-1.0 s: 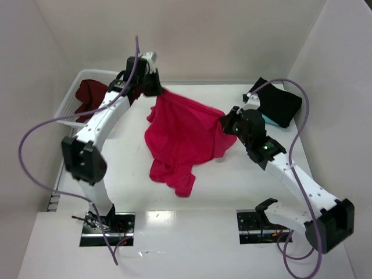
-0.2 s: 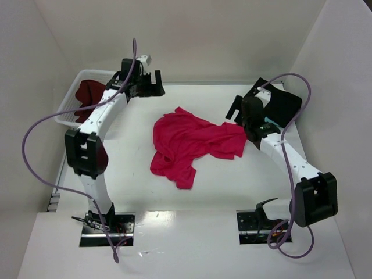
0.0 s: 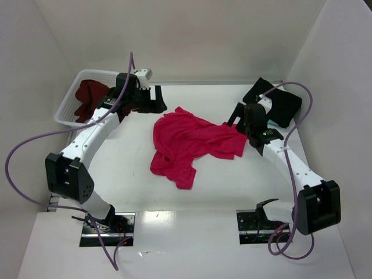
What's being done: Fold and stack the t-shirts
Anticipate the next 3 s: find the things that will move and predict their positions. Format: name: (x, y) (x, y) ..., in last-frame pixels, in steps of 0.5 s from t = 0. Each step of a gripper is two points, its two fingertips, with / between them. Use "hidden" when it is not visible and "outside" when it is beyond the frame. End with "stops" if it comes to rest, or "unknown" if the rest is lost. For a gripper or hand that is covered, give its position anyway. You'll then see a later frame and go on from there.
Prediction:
robot's left gripper: (149, 107)/(166, 108) (150, 120)/(166, 120) (150, 120)/(166, 121) (151, 122)/(167, 123) (163, 150)/(178, 154) (153, 171)/(170, 168) (152, 179)/(168, 173)
robot's right gripper: (231, 120)/(248, 128) (226, 149)/(239, 156) (224, 153)/(235, 159) (229, 157)/(231, 158) (231, 137)/(231, 137) (242, 125)/(242, 125) (242, 125)/(242, 125)

